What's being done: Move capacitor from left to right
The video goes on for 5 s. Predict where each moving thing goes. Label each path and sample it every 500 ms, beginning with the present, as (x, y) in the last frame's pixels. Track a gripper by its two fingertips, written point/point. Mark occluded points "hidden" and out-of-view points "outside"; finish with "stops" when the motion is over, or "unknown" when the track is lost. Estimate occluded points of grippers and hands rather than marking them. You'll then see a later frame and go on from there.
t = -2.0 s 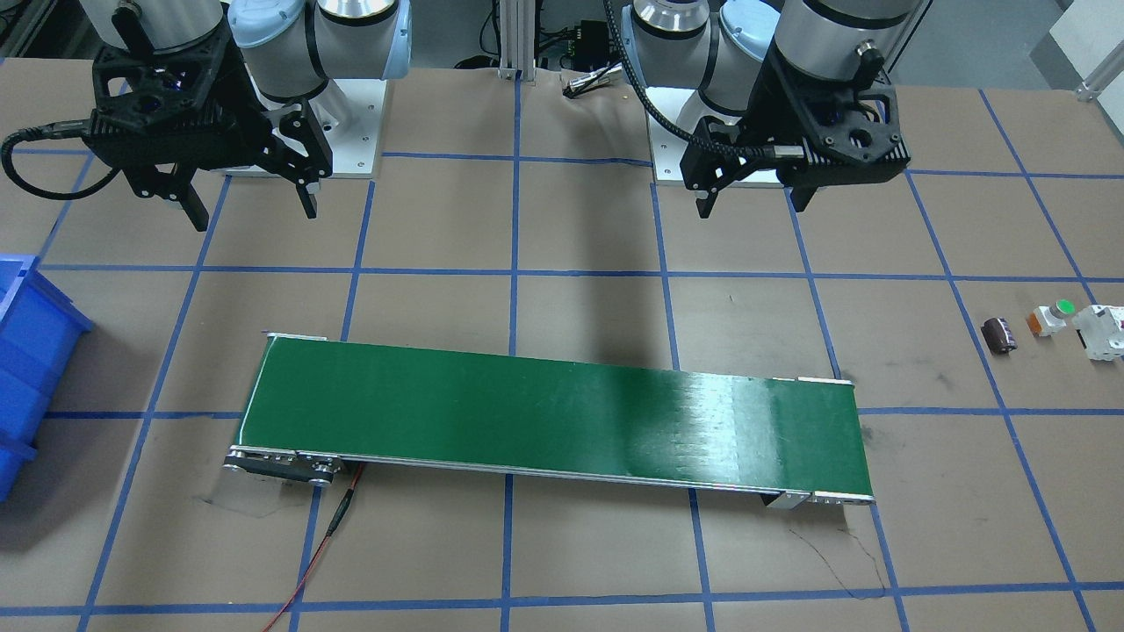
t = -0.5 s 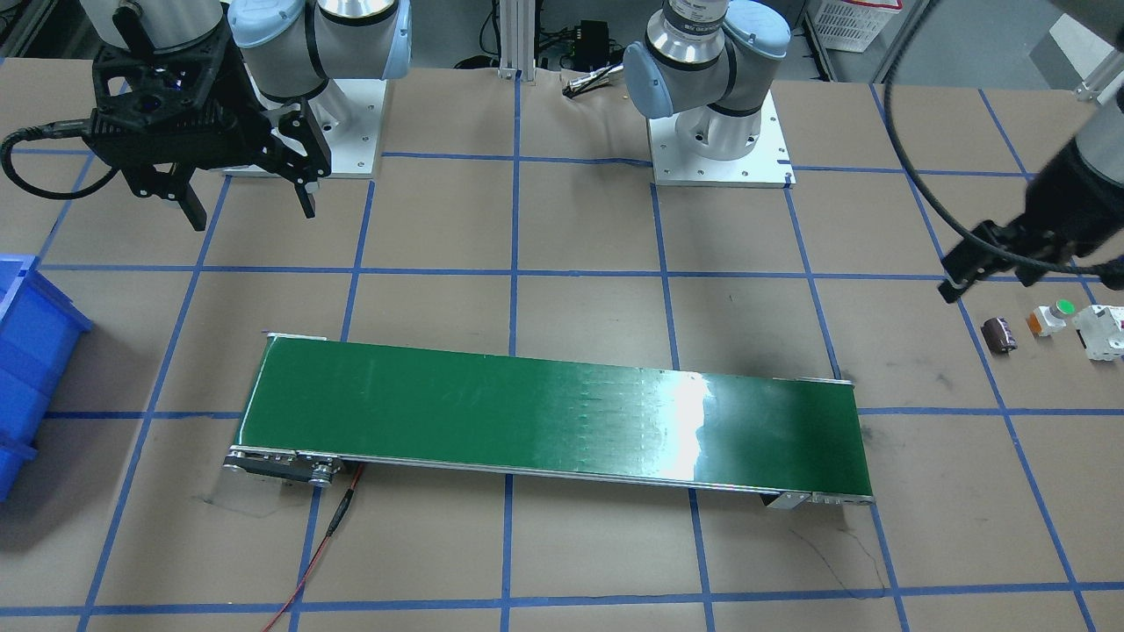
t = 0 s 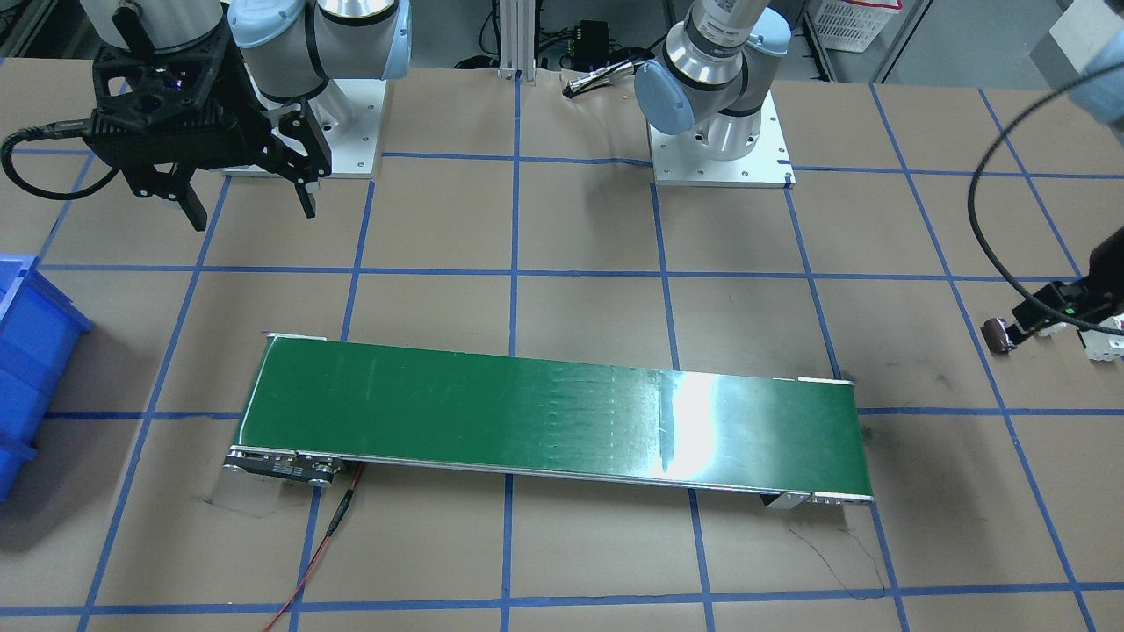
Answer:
dark cylindrical capacitor: (998, 334) (998, 334) (998, 334) (998, 334) (998, 334) (998, 334) (1012, 336) (980, 357) (914, 390) (849, 423) (821, 435)
robot's left gripper: (1072, 327)/(1010, 339) (1088, 339)/(1032, 348) (1047, 339)/(997, 347) (1026, 336)/(976, 339) (1017, 336)/(973, 338) (1002, 339)/(984, 340) (1019, 323)/(999, 324) (991, 365)/(965, 364) (896, 400)/(869, 401) (849, 422)/(825, 425) (823, 432)/(798, 431)

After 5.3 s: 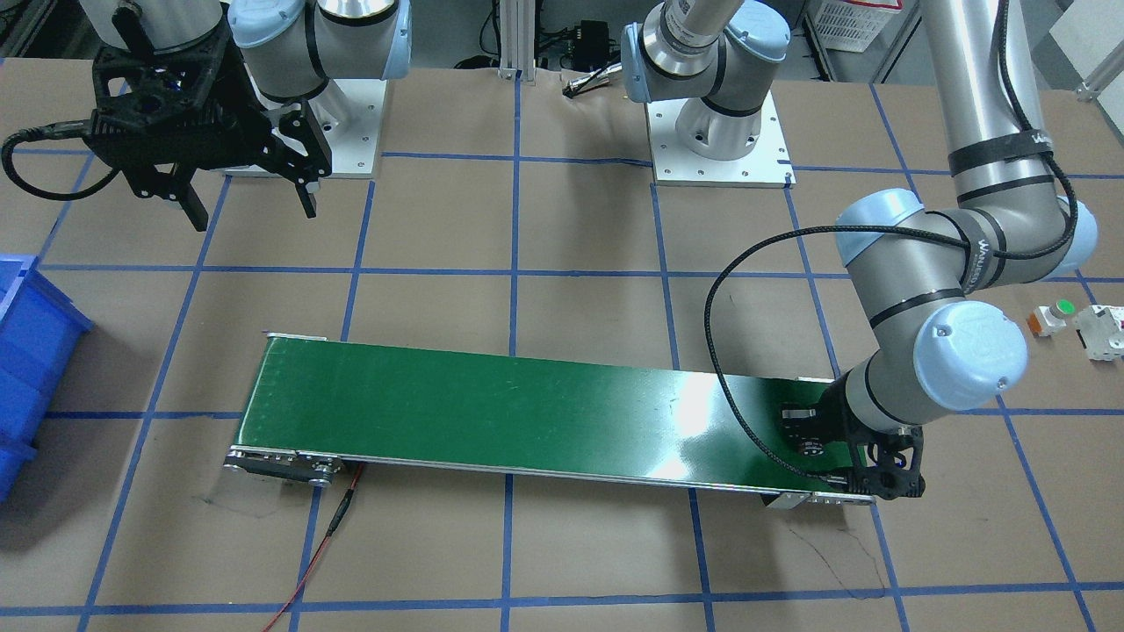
dark cylindrical capacitor: (808, 441) (783, 456) (747, 452) (711, 448) (670, 445) (635, 441) (601, 438) (566, 435) (531, 432) (497, 430) (465, 427)
robot's left gripper: (815, 437)/(791, 435) (805, 456)/(767, 454) (806, 385)/(733, 382) (807, 253)/(729, 252) (811, 217)/(728, 214) (812, 217)/(729, 213) (819, 225)/(734, 221) (818, 230)/(732, 225) (810, 228)/(724, 223) stops
robot's right gripper: (310, 214)/(209, 227) (309, 213)/(208, 225) (310, 212)/(210, 225) (310, 216)/(210, 229) (324, 246)/(229, 259) (351, 335)/(268, 349) (361, 373)/(289, 390) (370, 378)/(303, 394) (373, 392)/(308, 404) stops

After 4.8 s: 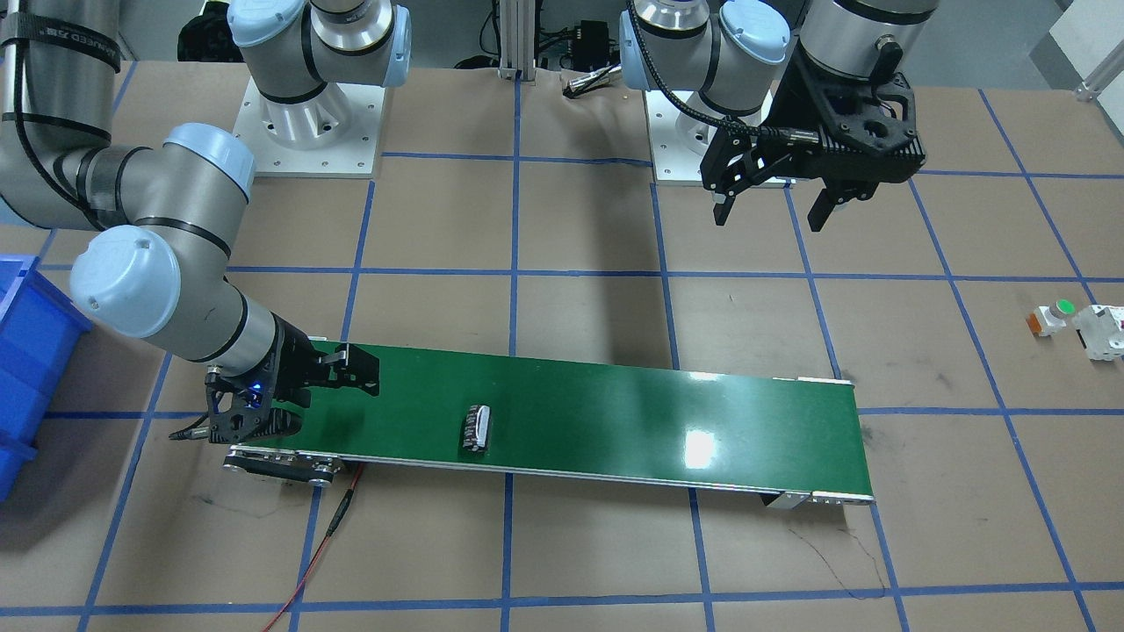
dark cylindrical capacitor: (476, 428) (449, 426) (422, 423) (379, 421) (345, 420) (257, 412) (132, 400) hidden hidden hidden hidden
robot's right gripper: (377, 389)/(313, 401) (378, 393)/(315, 402) (383, 398)/(321, 403) (390, 398)/(329, 403) (377, 403)/(325, 405) (334, 408)/(311, 408) (153, 382)/(125, 385) outside outside outside outside

